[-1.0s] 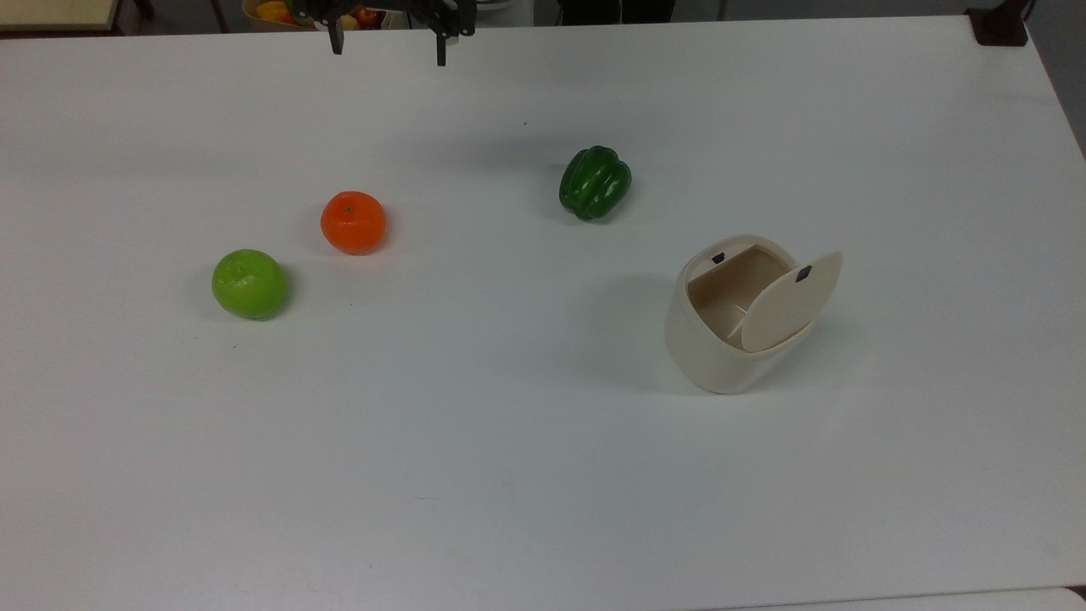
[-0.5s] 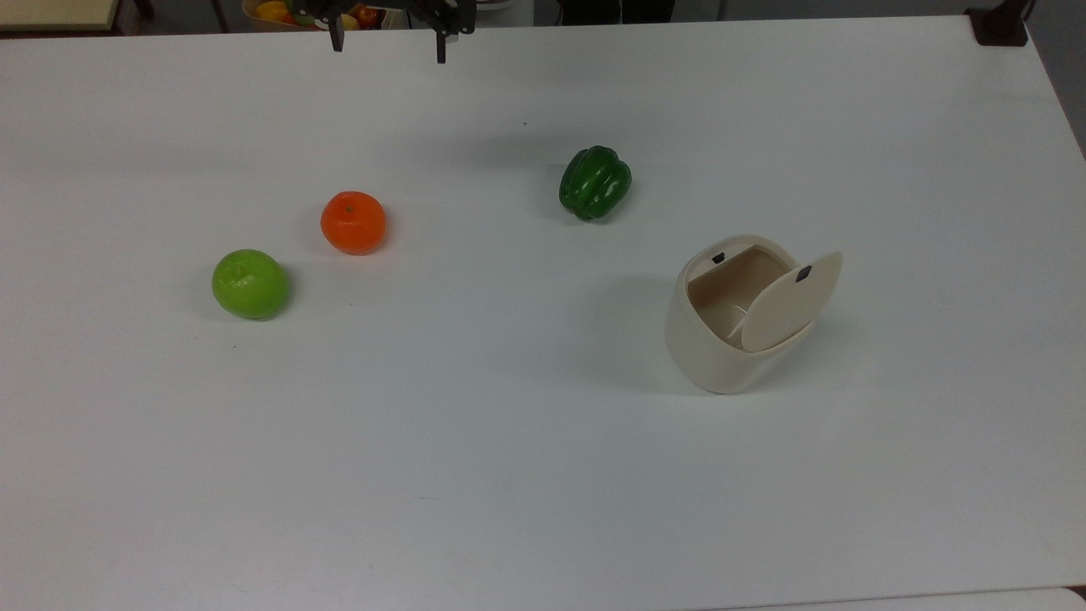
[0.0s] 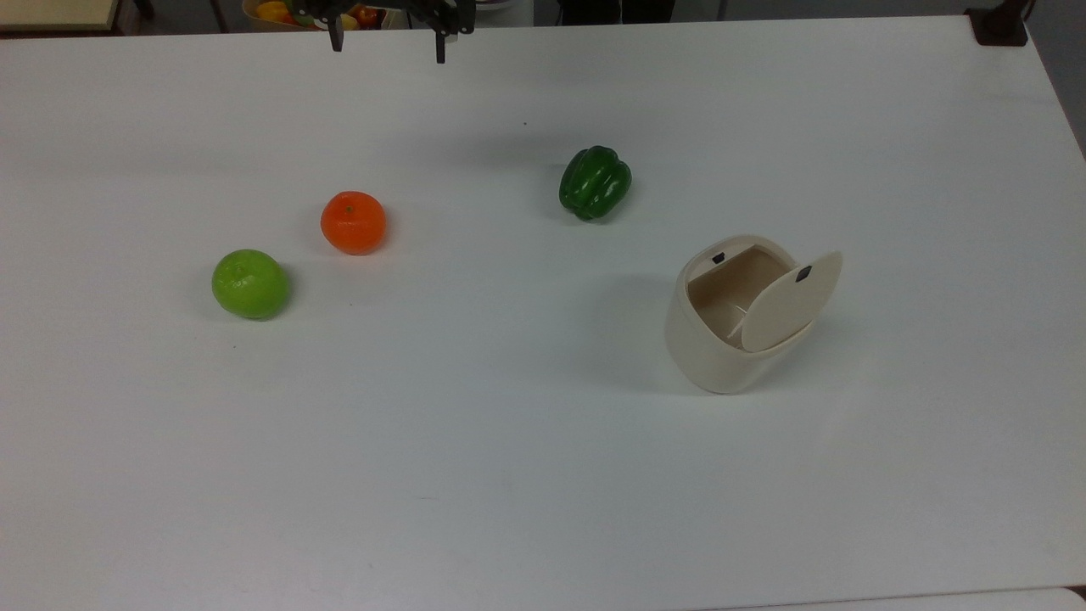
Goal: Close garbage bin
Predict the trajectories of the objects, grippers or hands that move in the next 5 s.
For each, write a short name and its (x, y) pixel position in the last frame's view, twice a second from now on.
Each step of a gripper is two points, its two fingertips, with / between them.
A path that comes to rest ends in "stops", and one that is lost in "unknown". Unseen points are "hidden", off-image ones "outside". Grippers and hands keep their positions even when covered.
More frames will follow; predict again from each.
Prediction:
gripper: (347, 46)/(439, 58) (349, 48)/(437, 59) (387, 61)/(401, 63) (401, 70)/(401, 70) (497, 135)/(498, 135) (612, 184)/(613, 184) (722, 234)/(723, 234) (800, 260)/(801, 260) (826, 293)/(827, 293) (819, 291)/(820, 291) (784, 279)/(785, 279)

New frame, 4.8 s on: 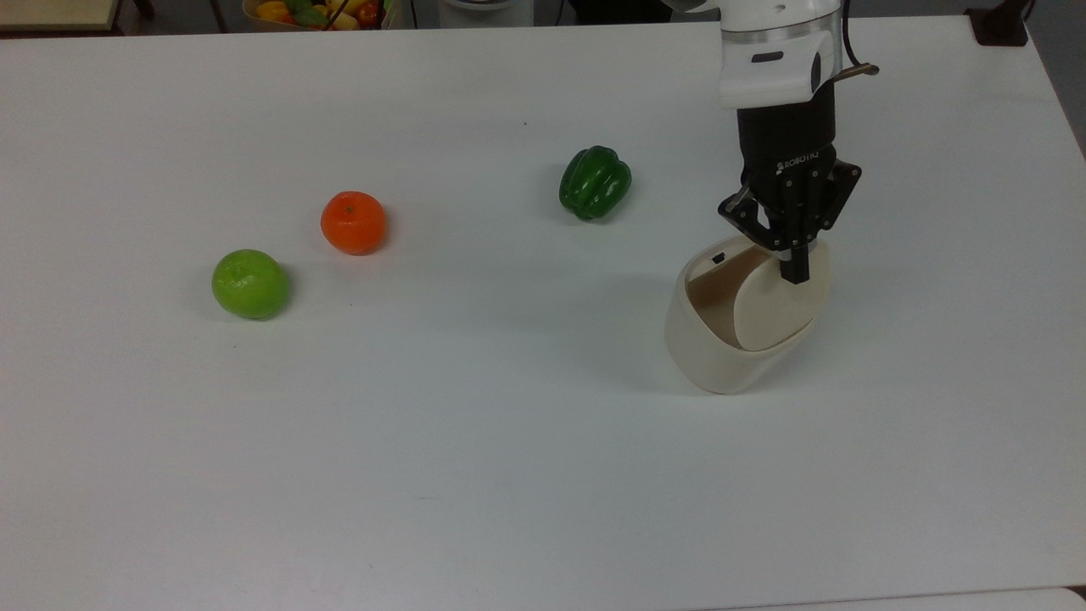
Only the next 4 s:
white garbage bin lid: (782, 295) (762, 290) (754, 292) stops
gripper: (798, 282)/(799, 282) (761, 270)/(762, 270) (742, 264)/(743, 264) (733, 270)/(733, 270) (733, 270)/(733, 270) (676, 238)/(676, 238) (480, 142)/(481, 142) (390, 75)/(393, 75) (362, 62)/(425, 70)

